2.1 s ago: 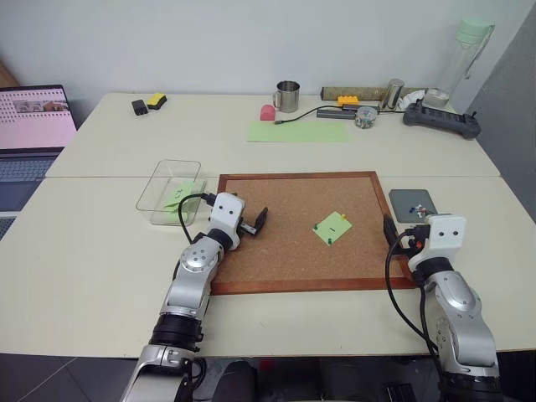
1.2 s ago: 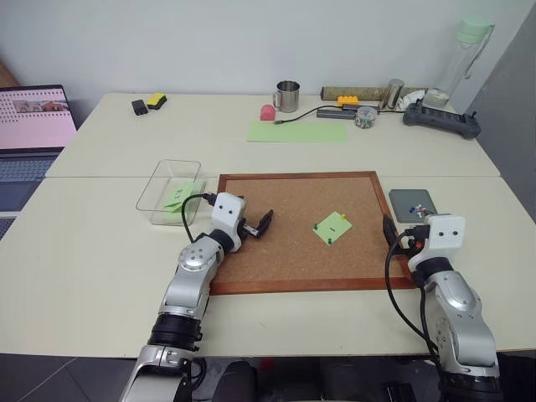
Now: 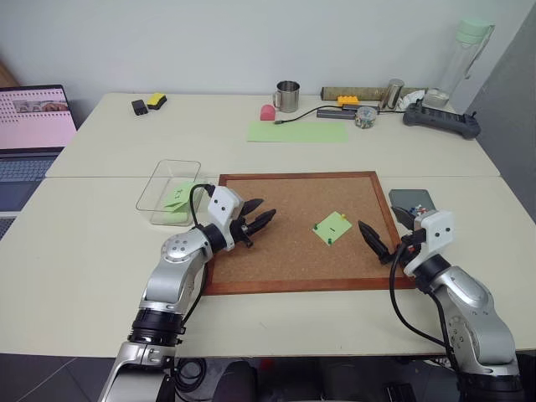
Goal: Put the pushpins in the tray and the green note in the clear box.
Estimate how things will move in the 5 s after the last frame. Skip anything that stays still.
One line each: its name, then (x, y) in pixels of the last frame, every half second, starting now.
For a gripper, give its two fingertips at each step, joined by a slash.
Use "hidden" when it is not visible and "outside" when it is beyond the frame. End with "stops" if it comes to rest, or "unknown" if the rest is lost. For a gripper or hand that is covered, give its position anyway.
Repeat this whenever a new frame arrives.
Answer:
left gripper: (276, 210)/(263, 200) (278, 217)/(274, 213) (285, 235)/(283, 233) stops
right gripper: (358, 221)/(391, 207) (351, 218)/(383, 203) (339, 219)/(369, 202) (329, 221)/(356, 206) (327, 220)/(350, 207) (328, 217)/(347, 207) (329, 215)/(344, 207) (335, 211)/(338, 208) (335, 202)/(337, 200) (354, 196)/(356, 194) (414, 186)/(416, 185)

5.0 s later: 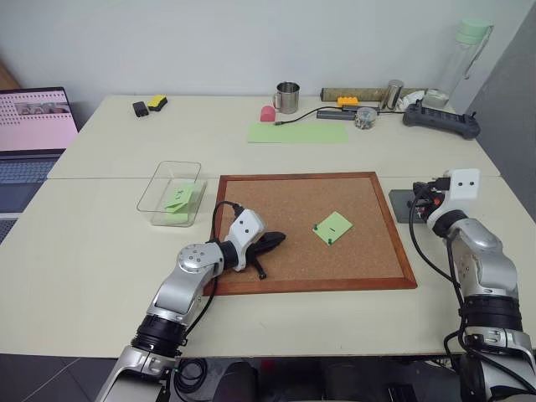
right gripper: (414, 186)/(416, 185) (408, 190)/(414, 188) (382, 204)/(393, 198) (350, 222)/(361, 213) (326, 235)/(337, 224) (318, 244)/(327, 233) (323, 237)/(324, 233) (332, 219)/(334, 217) (387, 196)/(389, 194) (404, 197)/(411, 195) (383, 197)/(402, 191)

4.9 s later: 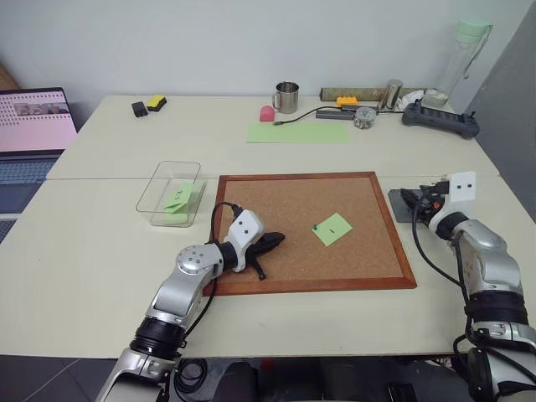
green paper note: (332, 229) (332, 229) (332, 229) (332, 229) (333, 217) (344, 215) (334, 214) (318, 213) (313, 209) (314, 209) (306, 195)
green pushpin: (316, 226) (316, 226) (316, 226) hidden hidden (327, 228) (318, 234) hidden hidden hidden hidden
left gripper: (285, 236)/(283, 234) (285, 236)/(283, 234) (284, 237)/(282, 234) (283, 237)/(281, 234) (282, 235)/(279, 232) (279, 228)/(270, 220) (304, 198)/(286, 191) (322, 206)/(307, 202) (322, 209)/(318, 206) (318, 206)/(317, 203) (309, 189)/(308, 187)
right gripper: (400, 189)/(420, 185) (314, 226)/(328, 214) (307, 228)/(320, 215) (307, 225)/(309, 222) (309, 213)/(310, 210) (322, 229)/(322, 224) (312, 236)/(312, 232) (298, 239)/(298, 236) (293, 237)/(293, 234) (291, 234)/(291, 231) (306, 205)/(307, 202)

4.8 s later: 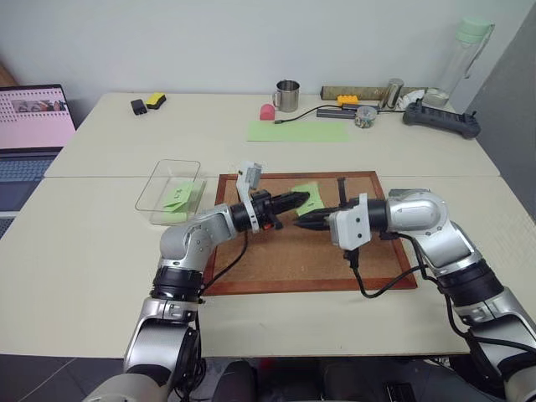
green paper note: (307, 199) (305, 188) (340, 198) (337, 201) (337, 202) (336, 202) (329, 191) (248, 168) (179, 174) (179, 188) (186, 192)
left gripper: (310, 195)/(308, 193) (308, 179)/(307, 178) (350, 194)/(347, 191) (346, 198)/(343, 194) (346, 199)/(342, 195) (346, 199)/(342, 194) (339, 186)/(336, 182) (256, 160)/(253, 157) (181, 166)/(176, 163) (193, 171)/(168, 166) (239, 174)/(202, 159)
right gripper: (292, 223)/(292, 220) (327, 178)/(328, 173) (414, 195)/(416, 193) (401, 193)/(404, 191) (400, 192)/(402, 190) (403, 196)/(415, 192) (399, 188)/(424, 180) (364, 185)/(388, 163) (339, 185)/(359, 157) (338, 188)/(358, 159) (342, 196)/(363, 168)

